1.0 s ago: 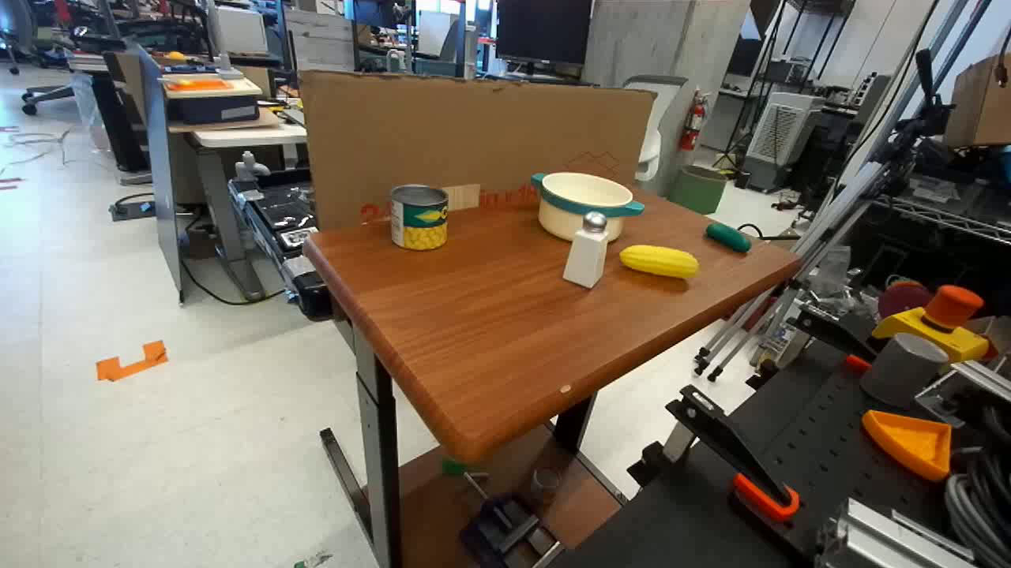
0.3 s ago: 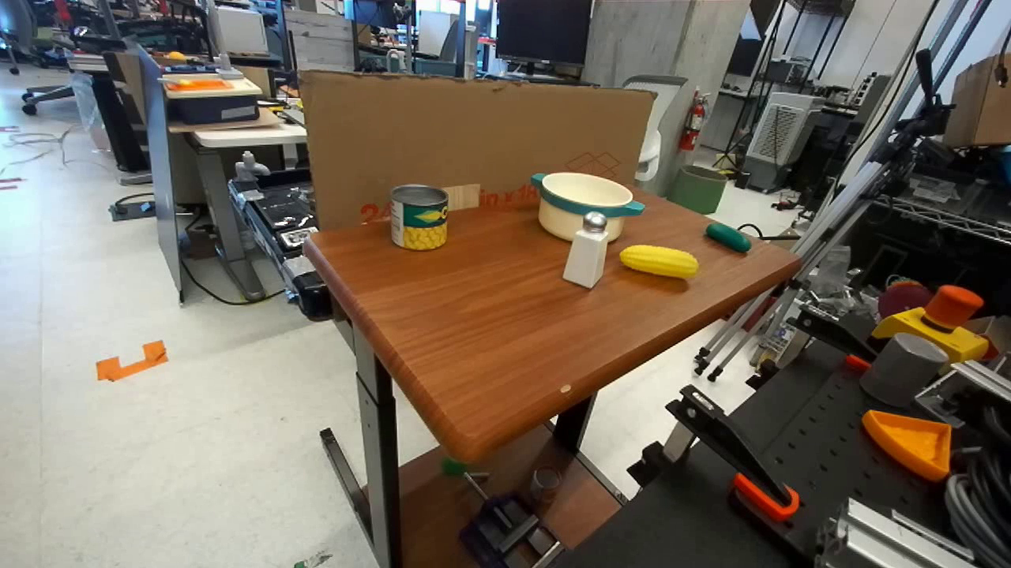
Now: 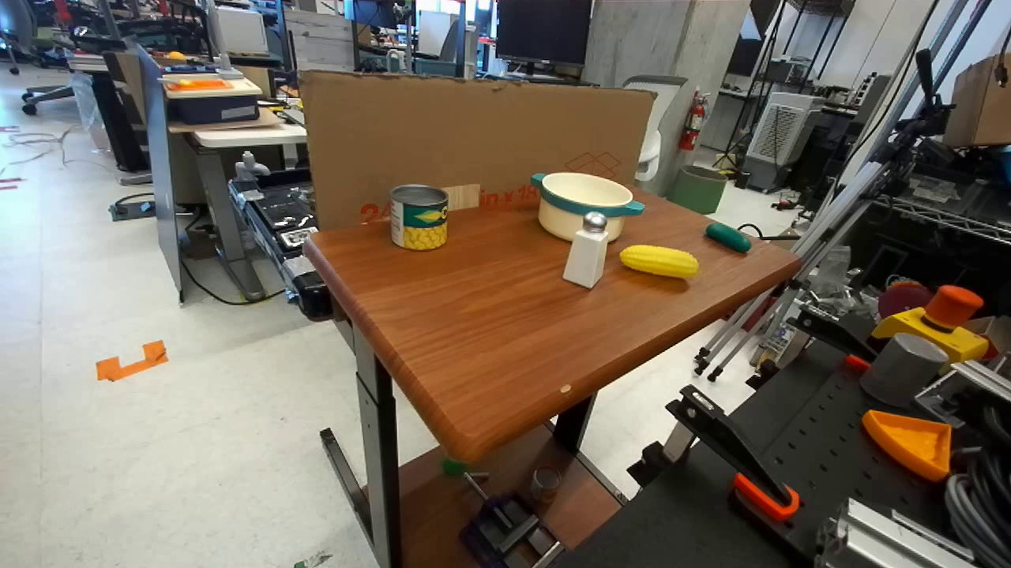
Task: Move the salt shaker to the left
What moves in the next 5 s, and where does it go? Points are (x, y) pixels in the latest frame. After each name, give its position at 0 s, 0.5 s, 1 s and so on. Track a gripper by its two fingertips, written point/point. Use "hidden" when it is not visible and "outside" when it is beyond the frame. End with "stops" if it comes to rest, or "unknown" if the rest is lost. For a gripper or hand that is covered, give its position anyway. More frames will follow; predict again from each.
white salt shaker with silver cap: (586, 252) (586, 252) (586, 252) (586, 252) (586, 252) (585, 253) (581, 256) (581, 265) (551, 260) (532, 285) (512, 310)
gripper: outside (883, 17)/outside (744, 125)/(702, 126) (674, 185)/(627, 197) (640, 210)/(592, 226) (623, 229)/(586, 246) (605, 237)/(584, 250) (607, 243)/(588, 259) (589, 238)/(565, 253) (576, 270)/(549, 285) (540, 304)/(499, 323)

